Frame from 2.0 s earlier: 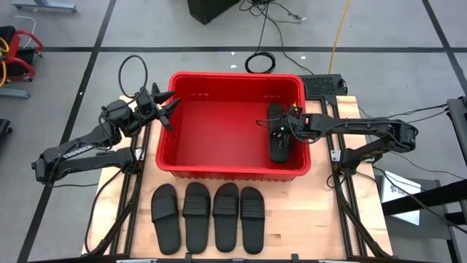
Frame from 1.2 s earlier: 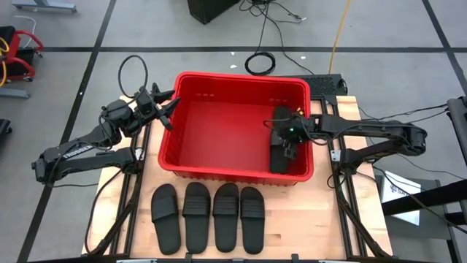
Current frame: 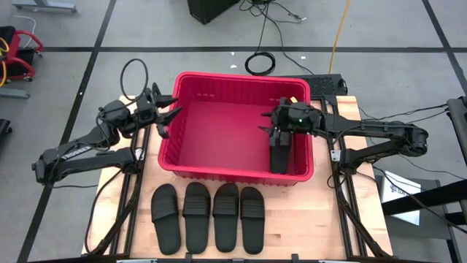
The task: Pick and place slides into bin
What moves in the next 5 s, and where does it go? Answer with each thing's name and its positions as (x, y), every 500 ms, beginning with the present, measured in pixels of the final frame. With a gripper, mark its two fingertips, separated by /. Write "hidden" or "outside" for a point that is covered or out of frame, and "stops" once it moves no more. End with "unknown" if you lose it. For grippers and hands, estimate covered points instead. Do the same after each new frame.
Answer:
robot's left gripper: (178, 99)/(181, 108) (178, 114)/(178, 125) (180, 138)/(176, 149) (187, 154)/(183, 164) (186, 156)/(182, 167) (186, 157)/(182, 168) (185, 159)/(181, 170) (178, 169)/(172, 181) stops
robot's right gripper: (256, 124)/(259, 114) (250, 139)/(252, 127) (254, 175)/(252, 161) (255, 198)/(251, 186) (257, 198)/(255, 185) (255, 182)/(255, 170) (253, 198)/(250, 185) (256, 216)/(252, 202) (248, 233)/(245, 219) (255, 233)/(253, 220) (257, 230)/(255, 218)

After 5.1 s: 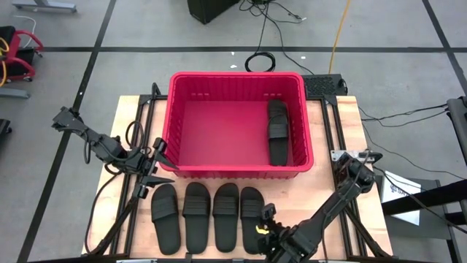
black slide sandal: (252, 220) (252, 219) (252, 218) (252, 217) (251, 216) (253, 216) (256, 217) (253, 216) (250, 190) (255, 145) (258, 107)
robot's left gripper: (177, 170)/(173, 181) (177, 170)/(173, 181) (177, 170)/(173, 181) (177, 170)/(173, 181) (177, 170)/(173, 181) (177, 170)/(173, 181) (178, 168)/(174, 180) (177, 168)/(173, 179) (178, 161)/(175, 172) (176, 129)/(179, 139) (165, 104)/(170, 112)
robot's right gripper: (256, 230)/(254, 218) (255, 224)/(254, 214) (253, 212)/(253, 202) (249, 206)/(249, 198) (249, 204)/(249, 202) (251, 203)/(251, 203) (251, 203)/(251, 202) (243, 207)/(243, 206) (242, 177)/(242, 176) (257, 123)/(258, 123) (258, 93)/(258, 93)

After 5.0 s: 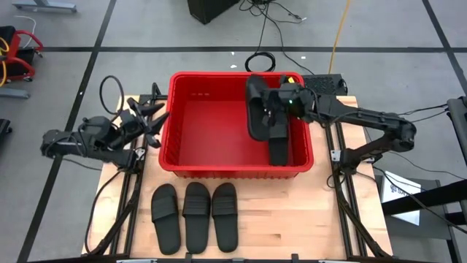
black slide sandal: (258, 107) (258, 112) (258, 114) (258, 117) (258, 120) (258, 120) (258, 121) stops
robot's left gripper: (165, 104)/(170, 112) (166, 93)/(172, 100) (178, 91)/(182, 98) (177, 89)/(181, 96) (178, 91)/(182, 98) (178, 91)/(182, 98) (179, 92)/(182, 99) (179, 93)/(183, 100) (180, 95)/(183, 102) (181, 96)/(184, 103) (184, 104)/(186, 112)
robot's right gripper: (258, 93)/(258, 93) (256, 98)/(257, 97) (251, 106)/(251, 105) (255, 106)/(255, 106) (256, 109)/(256, 108) (256, 109)/(256, 108) (255, 109)/(256, 106) (253, 113)/(255, 107) (253, 113)/(255, 107) (250, 114)/(252, 107) (245, 115)/(247, 108)

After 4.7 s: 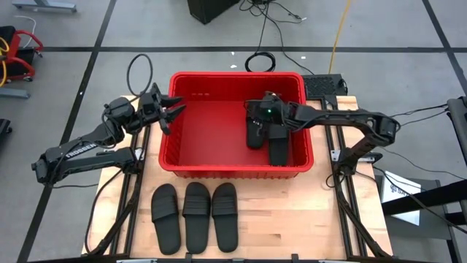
robot's left gripper: (182, 98)/(185, 105) (185, 109)/(185, 118) (186, 124)/(183, 134) (185, 147)/(180, 157) (179, 165)/(173, 176) (184, 183)/(177, 194) (177, 198)/(169, 209) (169, 204)/(161, 215) stops
robot's right gripper: (248, 114)/(251, 107) (242, 119)/(244, 112) (236, 134)/(237, 126) (232, 159)/(233, 150) (238, 188)/(236, 178) (245, 213)/(243, 204) (233, 227)/(232, 217) (219, 234)/(218, 225) (219, 230)/(218, 222) (221, 223)/(219, 216) (223, 219)/(221, 212)

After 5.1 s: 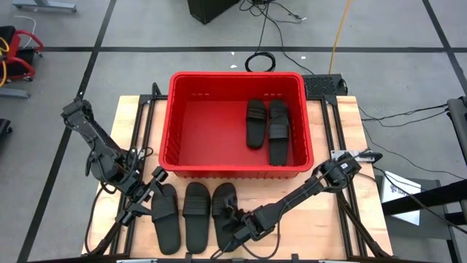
black slide sandal: (225, 217) (227, 214) (227, 212) (227, 212) (226, 213) (227, 218) (227, 222) (225, 225) (229, 213) (238, 166) (244, 138)
robot's left gripper: (167, 206)/(158, 217) (167, 206)/(158, 217) (167, 206)/(158, 217) (166, 206)/(158, 217) (166, 206)/(158, 217) (166, 206)/(158, 217) (166, 205)/(157, 217) (166, 203)/(158, 214) (170, 168)/(167, 181) (165, 130)/(165, 141) (164, 113)/(167, 123)
robot's right gripper: (221, 217)/(219, 211) (220, 208)/(219, 202) (220, 204)/(219, 198) (220, 204)/(219, 201) (219, 203)/(219, 203) (219, 207)/(219, 207) (218, 211)/(218, 211) (217, 210)/(217, 210) (216, 196)/(216, 196) (227, 151)/(227, 150) (239, 113)/(239, 113)

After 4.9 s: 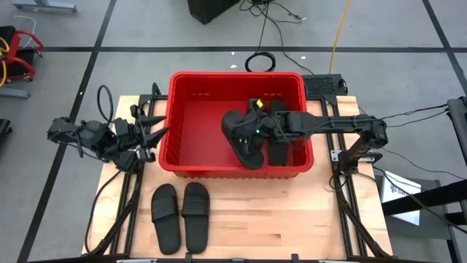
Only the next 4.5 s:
black slide sandal: (242, 140) (252, 129) (257, 132) (258, 135) (258, 136) stops
robot's left gripper: (166, 117)/(168, 127) (164, 102)/(168, 111) (168, 92)/(172, 101) (179, 90)/(182, 98) (179, 90)/(182, 98) (181, 93)/(183, 102) (182, 95)/(184, 103) (182, 96)/(184, 104) (183, 97)/(185, 106) (178, 101)/(179, 110)
robot's right gripper: (235, 120)/(235, 120) (248, 112)/(248, 112) (257, 118)/(257, 118) (255, 120)/(255, 120) (257, 120)/(257, 120) (257, 122)/(257, 122) (255, 128)/(257, 123) (254, 136)/(256, 128) (252, 137)/(254, 129) (243, 130)/(246, 122)

